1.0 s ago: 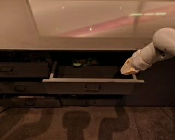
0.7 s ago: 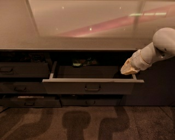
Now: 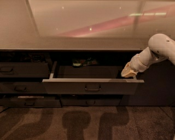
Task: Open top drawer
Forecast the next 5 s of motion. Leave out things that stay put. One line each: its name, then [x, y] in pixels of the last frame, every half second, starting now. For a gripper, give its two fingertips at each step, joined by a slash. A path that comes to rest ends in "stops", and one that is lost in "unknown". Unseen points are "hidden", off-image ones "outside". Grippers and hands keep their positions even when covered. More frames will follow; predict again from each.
gray drawer: [93, 77] [93, 77] [93, 77] [93, 78] [93, 79] [93, 81] [94, 85] [94, 92] [94, 96] [94, 97] [94, 98]
green chip bag: [85, 60] [85, 60] [85, 60] [85, 60] [85, 61] [85, 63] [84, 68] [84, 76] [84, 81] [84, 82] [84, 83]
robot gripper: [121, 74]/[122, 76] [121, 75]/[122, 76] [120, 76]/[121, 78] [120, 77]/[121, 79] [121, 78]/[122, 80] [121, 76]/[123, 83] [122, 69]/[125, 92] [125, 75]/[129, 103] [129, 84]/[132, 114] [129, 85]/[133, 115] [130, 88]/[134, 117]

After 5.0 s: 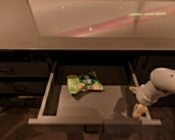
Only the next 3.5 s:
gray drawer: [94, 98] [95, 100] [95, 101] [95, 103] [95, 103] [95, 104] [95, 109] [95, 113]
green chip bag: [84, 83] [84, 86] [84, 88] [84, 90] [84, 91] [84, 91] [83, 100] [84, 105]
robot gripper: [130, 88]/[134, 117] [130, 91]/[135, 122] [130, 94]/[136, 126] [130, 96]/[137, 129] [130, 97]/[137, 130] [129, 99]/[136, 132] [127, 107]/[139, 139] [129, 117]/[141, 139]

